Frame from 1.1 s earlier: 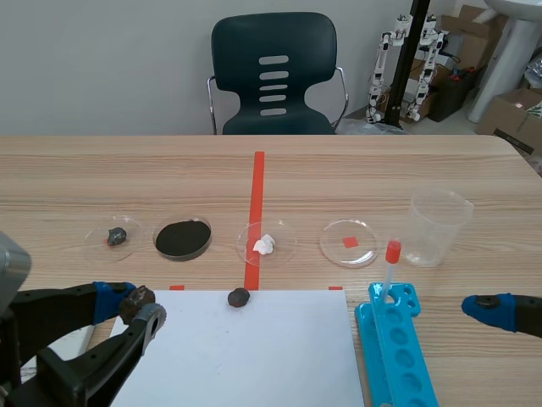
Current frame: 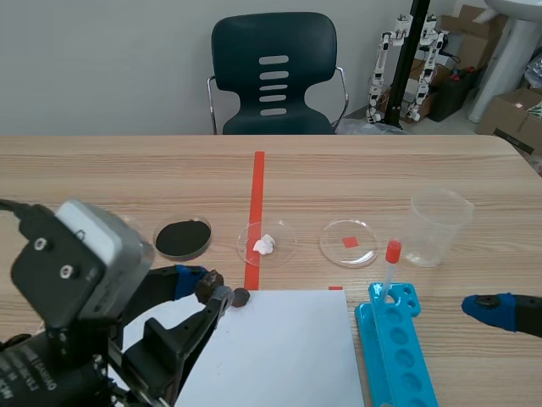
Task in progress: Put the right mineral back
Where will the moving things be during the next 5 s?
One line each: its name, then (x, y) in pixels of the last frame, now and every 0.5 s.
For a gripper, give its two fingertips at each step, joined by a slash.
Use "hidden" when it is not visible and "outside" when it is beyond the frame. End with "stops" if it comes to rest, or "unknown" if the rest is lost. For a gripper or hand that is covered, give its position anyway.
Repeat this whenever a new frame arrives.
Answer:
dark brown mineral rock: (209, 287) (281, 283) (309, 286) (324, 299) (324, 302) stops
robot's left gripper: (208, 288)/(219, 297) (290, 273)/(299, 279) (314, 287)/(322, 293) (324, 297)/(332, 302) (315, 286)/(343, 307) (306, 279)/(354, 314) (306, 237)/(361, 282) (228, 244)/(282, 291) (203, 249)/(257, 294) stops

